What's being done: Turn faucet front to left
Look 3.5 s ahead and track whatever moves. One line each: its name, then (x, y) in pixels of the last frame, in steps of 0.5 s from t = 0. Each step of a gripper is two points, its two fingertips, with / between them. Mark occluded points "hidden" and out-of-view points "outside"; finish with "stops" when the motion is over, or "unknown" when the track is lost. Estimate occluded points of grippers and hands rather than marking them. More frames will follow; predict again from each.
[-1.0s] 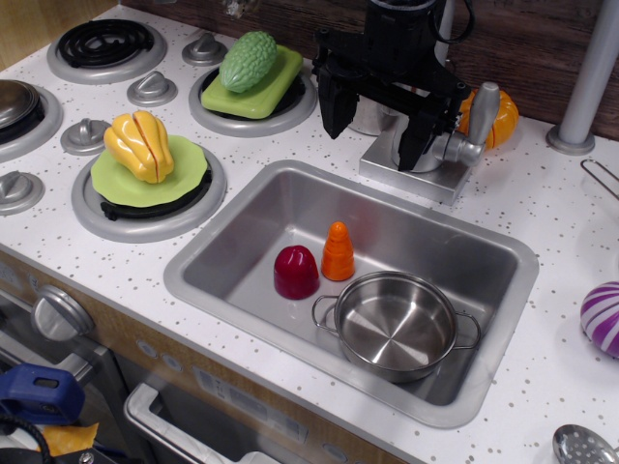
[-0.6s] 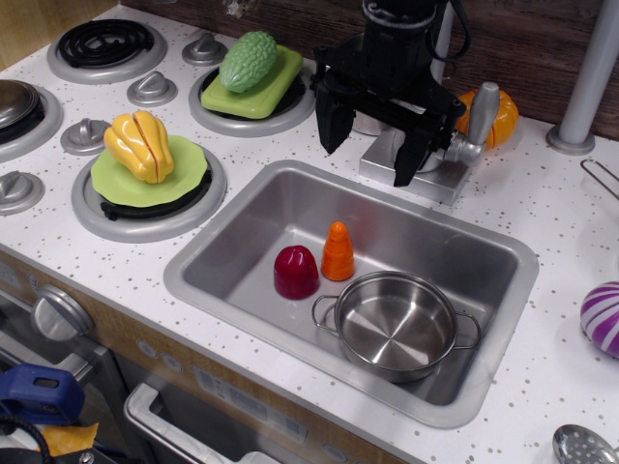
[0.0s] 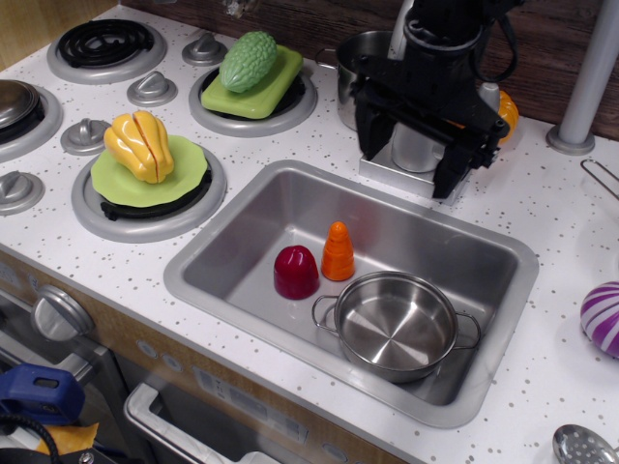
silver faucet spout: (417, 44) (417, 44) (416, 44) (405, 38) (392, 28) (389, 21) (390, 16) (391, 15)
black robot gripper: (368, 160)/(439, 198) (392, 142)/(458, 185) (396, 129)/(458, 171) (371, 118)/(428, 160) (338, 98)/(385, 140) (344, 79)/(383, 121) (344, 66)/(379, 106) (345, 66)/(378, 107)

